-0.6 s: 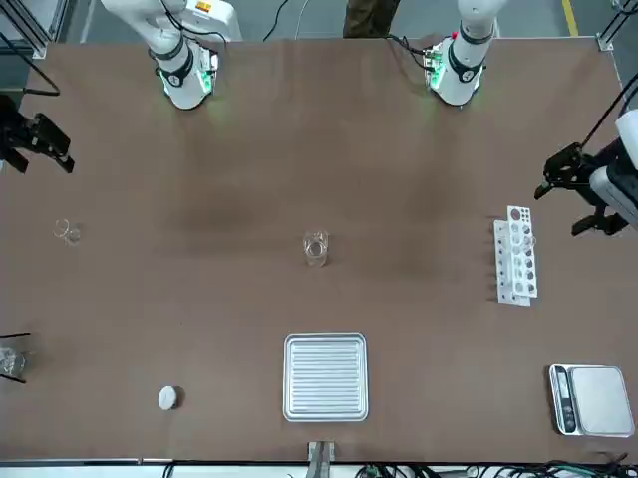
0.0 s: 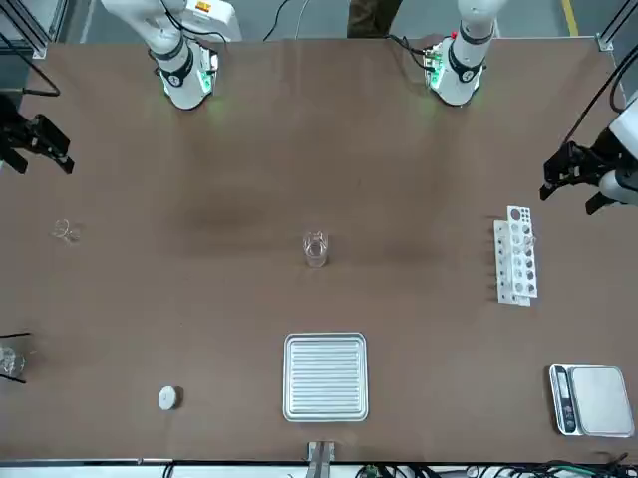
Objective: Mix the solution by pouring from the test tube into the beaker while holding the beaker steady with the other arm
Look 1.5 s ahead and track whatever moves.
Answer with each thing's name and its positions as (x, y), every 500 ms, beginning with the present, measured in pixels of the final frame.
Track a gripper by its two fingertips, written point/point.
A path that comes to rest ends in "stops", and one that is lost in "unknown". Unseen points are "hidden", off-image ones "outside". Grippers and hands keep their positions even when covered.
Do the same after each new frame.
right gripper: (542, 199)/(588, 214) (550, 197)/(598, 209) (557, 195)/(608, 203) (554, 192)/(604, 200)

